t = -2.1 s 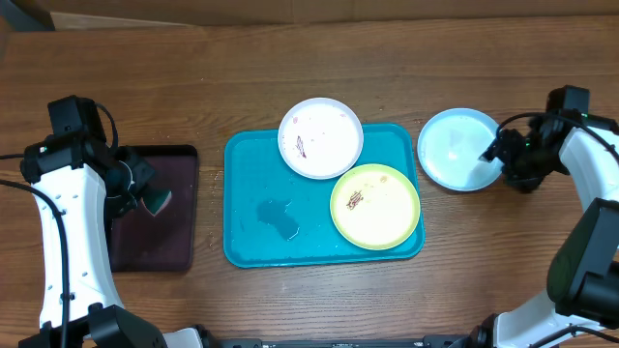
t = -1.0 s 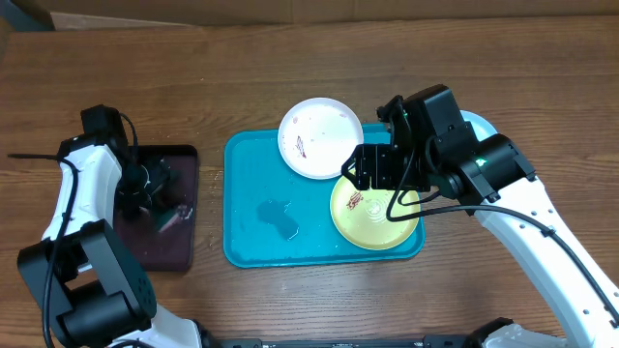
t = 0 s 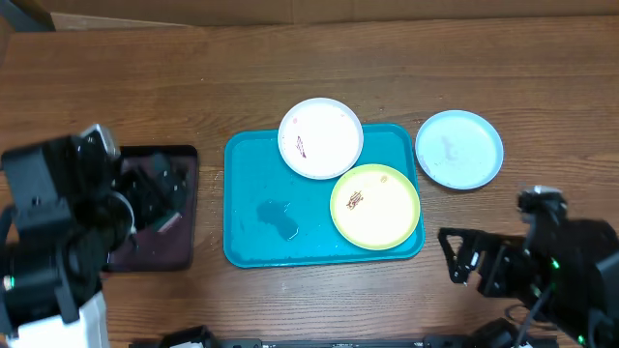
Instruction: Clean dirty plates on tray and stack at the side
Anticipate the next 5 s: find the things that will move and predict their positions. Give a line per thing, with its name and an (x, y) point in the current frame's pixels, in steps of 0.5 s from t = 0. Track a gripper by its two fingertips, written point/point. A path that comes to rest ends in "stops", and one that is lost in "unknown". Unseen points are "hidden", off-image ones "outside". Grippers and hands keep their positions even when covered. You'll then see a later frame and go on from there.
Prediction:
robot's right gripper: (442, 233)/(496, 240) (448, 239)/(503, 246) (448, 239)/(503, 246) (463, 216)/(512, 228) (470, 201)/(515, 205) (455, 203)/(498, 204) (452, 204)/(495, 203) (438, 203)/(479, 195) (411, 235)/(437, 203) (439, 190)/(478, 150) (379, 123)/(407, 113)

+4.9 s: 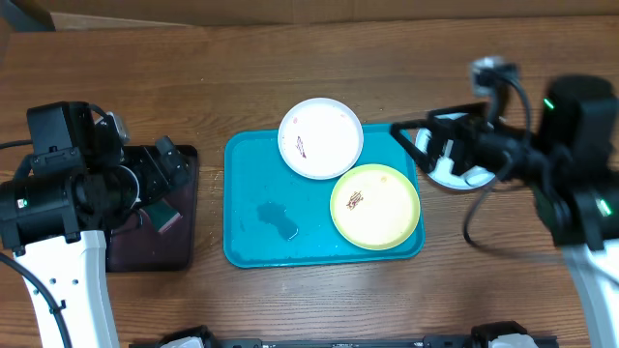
robot's left gripper: (143, 195)/(189, 163) (146, 206)/(192, 174) (132, 207)/(176, 176) (130, 219)/(169, 185) (127, 210)/(159, 180) (150, 228)/(180, 200) (151, 218)/(169, 202) (141, 223)/(171, 198) (143, 217)/(165, 198) (138, 221)/(170, 193) (138, 221)/(170, 194)
robot's right gripper: (391, 128)/(423, 114) (350, 121)/(388, 127) (339, 126)/(381, 134) (342, 143)/(384, 153) (343, 147)/(385, 153) (343, 147)/(385, 153) (343, 147)/(385, 153) (344, 146)/(387, 152) (346, 139)/(389, 144) (346, 121)/(389, 126) (350, 130)/(373, 133)

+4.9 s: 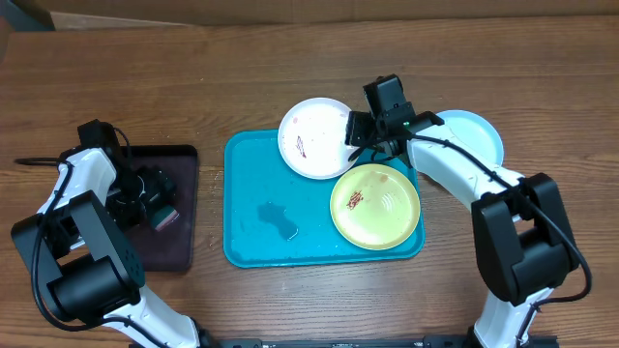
white plate: (320, 138) (320, 138) (317, 141) (308, 147) (291, 164) (283, 181) (275, 198) (278, 195) (282, 188) (284, 185) (297, 172)
green and pink sponge: (158, 211) (158, 211) (158, 211) (158, 211) (155, 212) (155, 209) (155, 206) (155, 204) (156, 203) (150, 210) (147, 198)
robot's left gripper: (138, 221)/(170, 194) (139, 221)/(170, 195) (139, 222)/(170, 195) (152, 208)/(156, 205) (153, 208)/(154, 207) (153, 197)/(154, 197) (154, 202)/(155, 202) (158, 170)/(159, 170) (154, 196)/(155, 195) (153, 213)/(154, 213) (133, 175)/(133, 174)
robot's right gripper: (349, 129)/(374, 132) (354, 137)/(371, 140) (360, 141)/(365, 142) (352, 143)/(352, 143) (330, 167)/(330, 167) (322, 195)/(322, 195) (317, 201)/(317, 201) (324, 192)/(325, 192) (327, 190)/(328, 190) (328, 187)/(329, 187) (341, 178)/(341, 178)

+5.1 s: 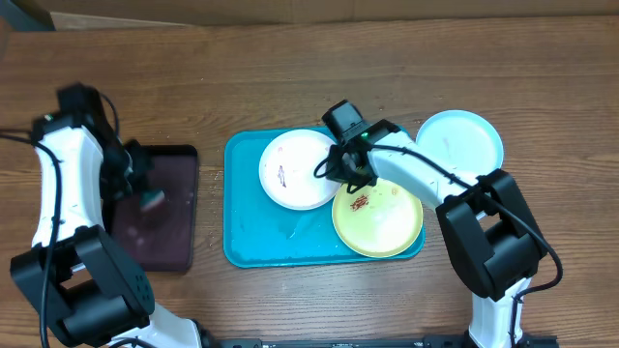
white plate: (301, 169) (292, 177) (282, 190) (280, 191) (278, 192) (277, 193) (276, 193) (276, 194) stops
green and pink sponge: (146, 193) (133, 180) (143, 196) (147, 179) (185, 175) (223, 171) (269, 182) (274, 191) (279, 200) (280, 209) (275, 210)
robot's left gripper: (143, 187)/(144, 186) (132, 173)/(132, 172) (141, 191)/(141, 191) (145, 172)/(146, 172) (134, 146)/(135, 145) (203, 144)/(204, 144) (277, 177)/(278, 177) (277, 192)/(281, 189) (274, 205)/(293, 196) (281, 204)/(281, 204) (247, 220)/(248, 220)
robot's right gripper: (344, 175)/(344, 175) (335, 178)/(335, 178) (325, 185)/(325, 185) (323, 185)/(323, 185) (319, 184)/(319, 184) (318, 184)/(318, 184) (318, 185)/(318, 184) (318, 185)/(318, 185) (318, 185)/(318, 185) (318, 184)/(318, 184) (315, 190)/(315, 190)

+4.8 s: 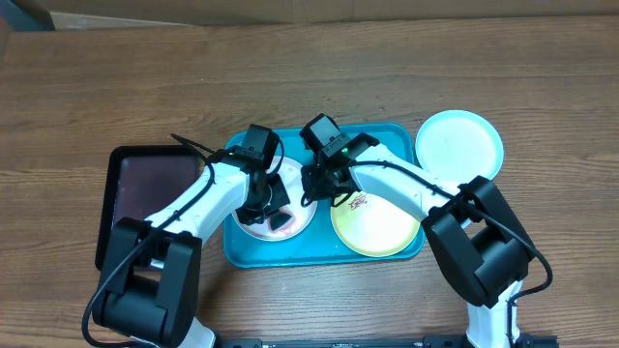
white plate: (274, 198) (274, 198) (275, 198) (274, 200) (280, 188) (291, 136) (289, 124) (285, 124) (280, 124) (314, 119) (364, 129)
green and pink sponge: (276, 215) (275, 203) (275, 191) (237, 205) (183, 182) (153, 187) (151, 192) (153, 195) stops
robot's left gripper: (269, 214)/(269, 213) (234, 189)/(234, 189) (273, 186)/(274, 186) (234, 211)/(234, 211) (177, 175)/(177, 175) (143, 180)/(143, 180) (149, 192)/(149, 192) stops
robot's right gripper: (316, 189)/(316, 189) (317, 189)/(317, 189) (317, 188)/(317, 188) (317, 189)/(317, 189) (320, 184)/(320, 184) (343, 120)/(343, 120) (316, 122)/(316, 122) (306, 128)/(306, 128) (328, 128)/(328, 128) (360, 128)/(360, 128) (449, 117)/(449, 117)

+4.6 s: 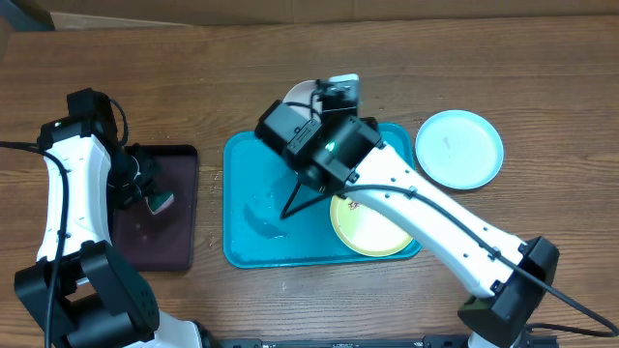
white plate: (321, 118) (375, 132) (428, 145) (460, 152) stops
yellow plate: (375, 214) (375, 214) (375, 214) (375, 214) (375, 214) (375, 214) (364, 210) (338, 199) (323, 194) (318, 191) (309, 190)
green and pink sponge: (155, 197) (154, 196) (154, 196) (154, 195) (154, 195) (155, 195) (156, 195) (158, 194) (166, 190) (179, 184) (231, 185)
robot's left gripper: (150, 192)/(150, 192) (149, 190)/(149, 190) (149, 189)/(149, 189) (149, 189)/(149, 189) (149, 190)/(149, 189) (149, 190)/(149, 189) (151, 189)/(151, 189) (151, 188)/(151, 188) (159, 184)/(159, 184) (175, 178)/(175, 177) (230, 176)/(231, 176)
robot's right gripper: (366, 131)/(366, 131) (475, 119)/(475, 119) (506, 158)/(506, 158) (473, 163)/(498, 183) (394, 175)/(438, 187) (390, 223)/(427, 234) (389, 232)/(417, 241) (380, 220)/(383, 221) (349, 204)/(365, 207) (359, 201)/(359, 201) (343, 190)/(343, 190)

